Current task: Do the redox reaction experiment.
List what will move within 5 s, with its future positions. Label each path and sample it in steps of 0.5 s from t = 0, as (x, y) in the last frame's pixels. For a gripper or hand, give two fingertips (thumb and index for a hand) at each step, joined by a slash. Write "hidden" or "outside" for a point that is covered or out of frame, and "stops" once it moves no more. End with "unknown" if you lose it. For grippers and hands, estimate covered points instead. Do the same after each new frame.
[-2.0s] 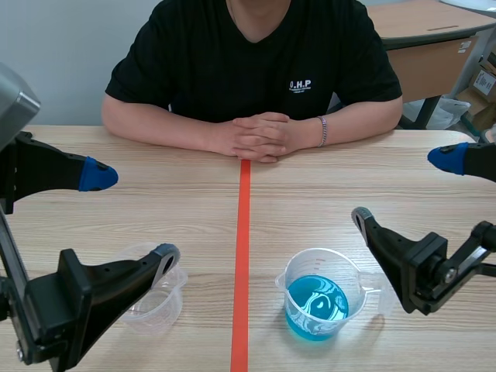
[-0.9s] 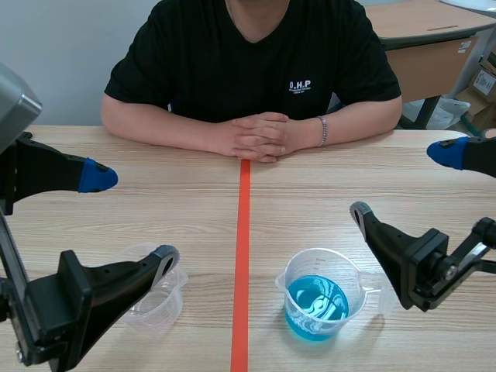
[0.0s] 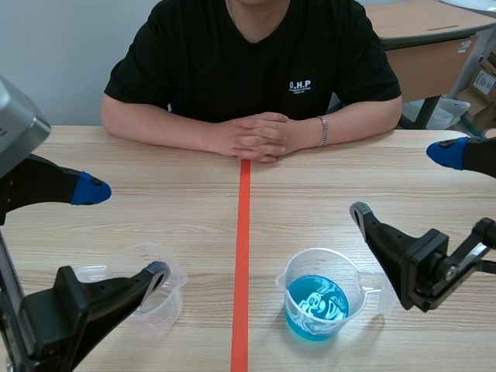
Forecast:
robot's left gripper: (102, 197)/(155, 260) outside/(38, 231) outside outside outside outside outside outside outside stops
robot's right gripper: (368, 206)/(441, 152) (368, 204)/(441, 150) (360, 213)/(429, 153) (297, 250)/(361, 175) (195, 293)/(257, 189) (114, 344)/(174, 227) (74, 344)/(127, 240) (82, 311)/(106, 264) (90, 297)/(99, 277) (92, 288)/(94, 284) (100, 228)/(102, 224)

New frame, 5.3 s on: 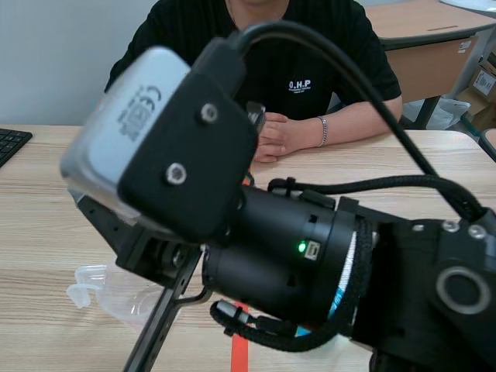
metal plate with red tab: hidden (143, 181) (196, 181) (282, 184) (348, 184) (370, 183) (368, 185) (359, 185) (357, 187) stops
hand on the left: (287, 119)/(284, 137) outside outside outside (287, 115)/(286, 136) (280, 111)/(287, 135) (278, 108)/(289, 133) (289, 116)/(287, 131) stops
robot's left gripper: outside outside outside outside outside outside outside outside outside outside (79, 208)/(79, 208)
robot's right gripper: (94, 181)/(96, 178) (108, 125)/(111, 121) (191, 119)/(194, 116) (288, 139)/(290, 135) (376, 126)/(378, 123) (409, 129)/(411, 125) (395, 130)/(396, 127) (383, 127)/(385, 124) stops

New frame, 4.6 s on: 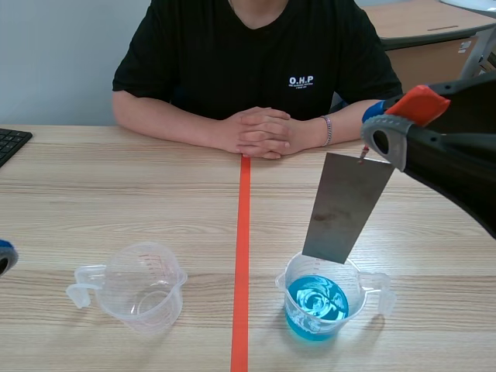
robot's left gripper: (1, 251)/(1, 251) (98, 190)/(98, 190) (209, 205)/(209, 205) (256, 221)/(256, 221) (284, 243)/(284, 243) (282, 241)/(282, 241) (281, 241)/(281, 241) (213, 212)/(213, 212) (107, 216)/(107, 216) outside outside

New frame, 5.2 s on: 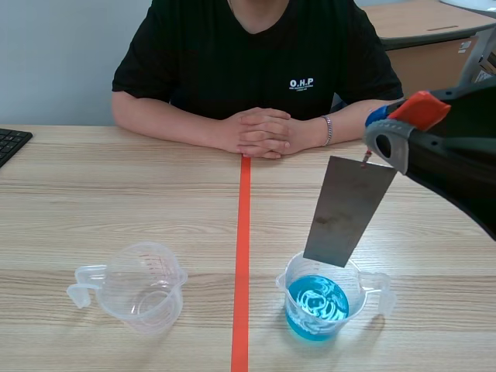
metal plate with red tab: (358, 193) (349, 220) (329, 243) (320, 270) (319, 276) (319, 276) (319, 276) (324, 274) (342, 267) (350, 233) (348, 203)
robot's right gripper: (386, 132)/(387, 129) (375, 169)/(376, 166) (350, 203)/(351, 200) (331, 235)/(332, 232) (334, 239)/(334, 236) (334, 239)/(334, 236) (334, 239)/(334, 236) (334, 238)/(334, 236) (362, 226)/(363, 223) (374, 192)/(375, 189) (378, 148)/(379, 145)

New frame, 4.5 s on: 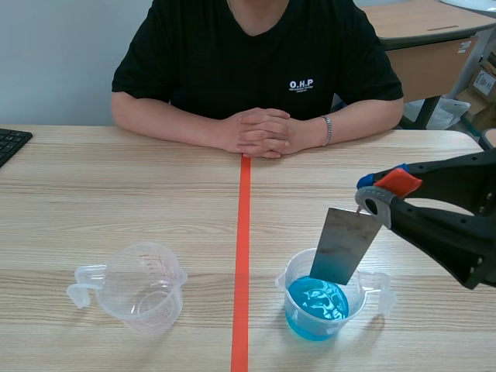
metal plate with red tab: (350, 233) (348, 203) (348, 184) stops
robot's left gripper: outside outside outside outside (45, 238)/(45, 238) (183, 201)/(183, 201) (271, 211)/(271, 211) (299, 224)/(299, 224) (299, 224)/(299, 224) (299, 224)/(299, 224) (283, 227)/(283, 227)
robot's right gripper: (374, 192)/(375, 189) (378, 148)/(379, 145) (377, 118)/(379, 115) stops

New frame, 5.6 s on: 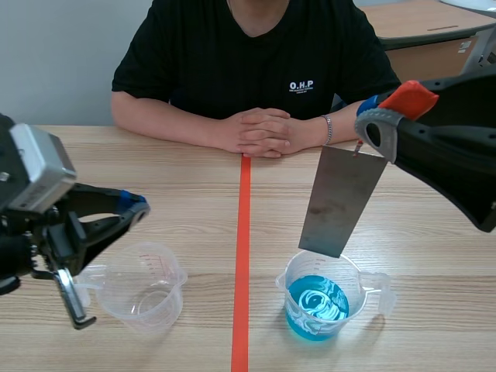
metal plate with red tab: (349, 182) (352, 188) (344, 220) (336, 249) (330, 264) (325, 276) (325, 276) (325, 276) (325, 277) (330, 270) (343, 253)
robot's left gripper: (137, 202)/(137, 202) outside outside outside stops
robot's right gripper: (376, 121)/(378, 117) (376, 127)/(377, 124) (374, 154)/(375, 151) (357, 213)/(358, 210) (342, 248)/(343, 246) (342, 240)/(343, 238) (342, 240)/(343, 238) (342, 240)/(343, 238) (342, 240)/(343, 238) (349, 239)/(350, 237) (364, 214)/(365, 211)

